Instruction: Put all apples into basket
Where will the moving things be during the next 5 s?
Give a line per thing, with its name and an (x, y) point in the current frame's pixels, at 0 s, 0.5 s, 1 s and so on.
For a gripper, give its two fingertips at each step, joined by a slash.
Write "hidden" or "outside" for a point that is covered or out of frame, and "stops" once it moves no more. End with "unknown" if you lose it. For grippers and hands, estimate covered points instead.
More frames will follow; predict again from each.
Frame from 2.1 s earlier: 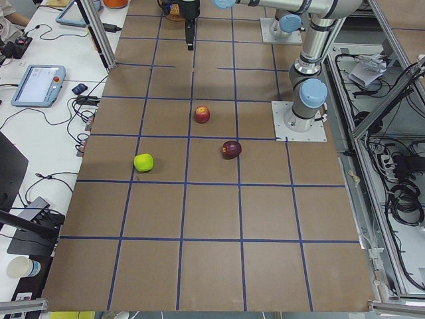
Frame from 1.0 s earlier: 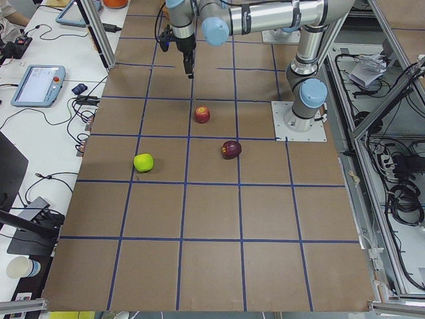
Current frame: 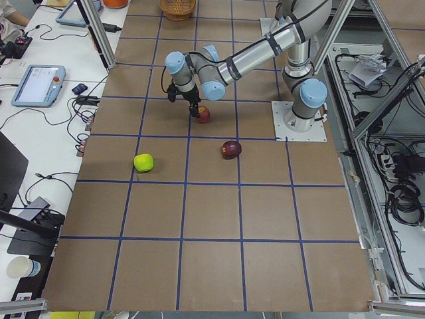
red-yellow apple: (202, 114) (197, 106) (193, 98) (189, 90) (186, 63) stops
robot's left gripper: (199, 117)/(199, 103) (203, 118)/(202, 104) (202, 122)/(202, 108) (191, 99)/(189, 88) (187, 66)/(185, 56) (189, 66)/(185, 55) (181, 74)/(179, 61) (198, 99)/(197, 85) (227, 129)/(223, 112) (237, 146)/(233, 129) (234, 152)/(232, 135)
robot's right gripper: outside outside outside outside outside outside outside outside outside (199, 22)/(202, 14) (192, 49)/(197, 41)

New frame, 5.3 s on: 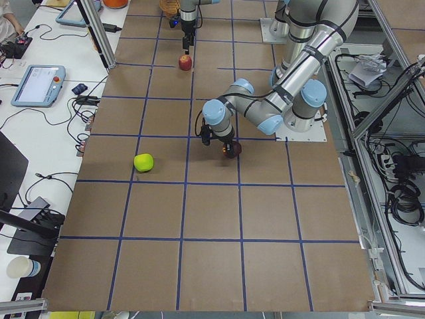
red-yellow apple: (185, 62) (185, 62) (185, 62) hidden hidden hidden hidden hidden (179, 2) stops
dark red apple: (231, 150) (230, 149) (226, 147) (202, 120) (181, 96) (183, 81) (185, 66) (182, 58) (177, 53) (179, 56) (179, 57)
robot's left gripper: (233, 153)/(230, 136) (232, 155)/(230, 139) (227, 154)/(225, 140) (196, 122)/(196, 108) (180, 102)/(179, 90) (179, 80)/(177, 69) (187, 68)/(186, 58) (179, 71)/(178, 58) (164, 118)/(165, 102) (144, 149)/(147, 131) (139, 167)/(141, 148)
robot's right gripper: (188, 56)/(192, 48) (184, 62)/(189, 54) (185, 65)/(189, 56) (184, 67)/(188, 59) (179, 47)/(183, 41) (179, 5)/outside outside (178, 1)/outside (179, 4)/outside (180, 1)/outside (176, 9)/(180, 2)

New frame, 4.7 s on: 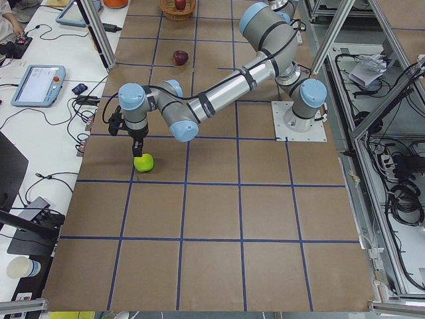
green apple: (143, 162) (143, 162) (143, 162) (143, 160) (143, 154) (149, 131) (159, 100) (168, 73) (176, 55) (182, 55) (185, 55)
robot's left gripper: (140, 156)/(143, 138) (140, 169)/(141, 151) (142, 170)/(143, 152) (144, 171)/(144, 153) (143, 165)/(143, 152) (146, 136)/(145, 124) (161, 106)/(159, 95) (168, 73)/(165, 63) (179, 60)/(177, 50) (175, 64)/(173, 50) (168, 57)/(167, 42)
robot's right gripper: (179, 0)/outside (174, 17)/(178, 10) (176, 38)/(177, 29) (179, 54)/(178, 45) (179, 59)/(178, 50) (182, 63)/(180, 54) (177, 52)/(176, 43) (175, 7)/outside outside outside outside

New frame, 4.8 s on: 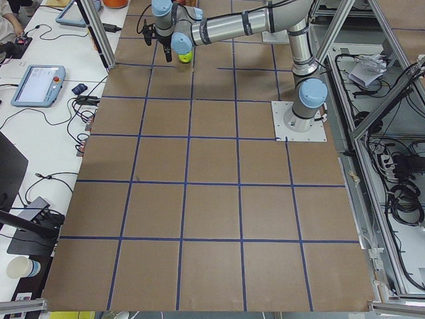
robot's left gripper: (168, 61)/(166, 46) (174, 52)/(174, 37) (180, 54)/(180, 41) (186, 54)/(185, 41) (186, 52)/(185, 40) stops
robot's right gripper: outside outside (175, 9)/(179, 1) (172, 35)/(178, 27) (177, 52)/(180, 43) (181, 60)/(182, 50) (183, 64)/(184, 55) (178, 58)/(178, 50) (173, 16)/(173, 8) outside (178, 3)/outside

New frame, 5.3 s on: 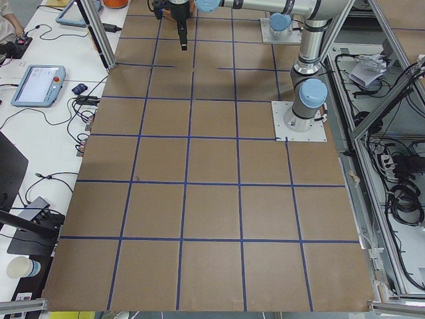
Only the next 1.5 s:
robot's right gripper: (179, 0)/outside outside outside outside

